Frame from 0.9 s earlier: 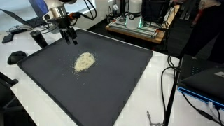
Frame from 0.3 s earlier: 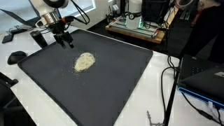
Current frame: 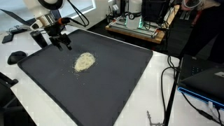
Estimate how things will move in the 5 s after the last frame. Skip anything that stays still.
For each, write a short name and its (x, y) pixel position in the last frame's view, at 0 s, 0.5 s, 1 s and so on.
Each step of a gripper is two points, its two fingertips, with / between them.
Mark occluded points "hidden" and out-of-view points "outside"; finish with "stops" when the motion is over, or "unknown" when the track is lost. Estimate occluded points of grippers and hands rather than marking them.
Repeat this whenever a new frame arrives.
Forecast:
gripper: (63, 50)/(71, 50) (58, 54)/(69, 53) (59, 56)/(73, 53) (64, 58)/(77, 52) (71, 59)/(84, 52) (74, 61)/(87, 53) (77, 62)/(91, 55) (80, 62)/(96, 58) (85, 62)/(100, 61) (89, 56)/(104, 57) (89, 49)/(103, 52)

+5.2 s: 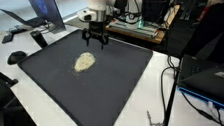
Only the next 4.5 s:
gripper: (88, 46)/(102, 50) (89, 45)/(101, 48) (89, 48)/(101, 50) (87, 48)/(97, 50) (86, 48)/(96, 49) (85, 48)/(94, 47) (82, 48)/(90, 47) (79, 47)/(85, 45) (76, 48)/(82, 47) (74, 46)/(82, 46)

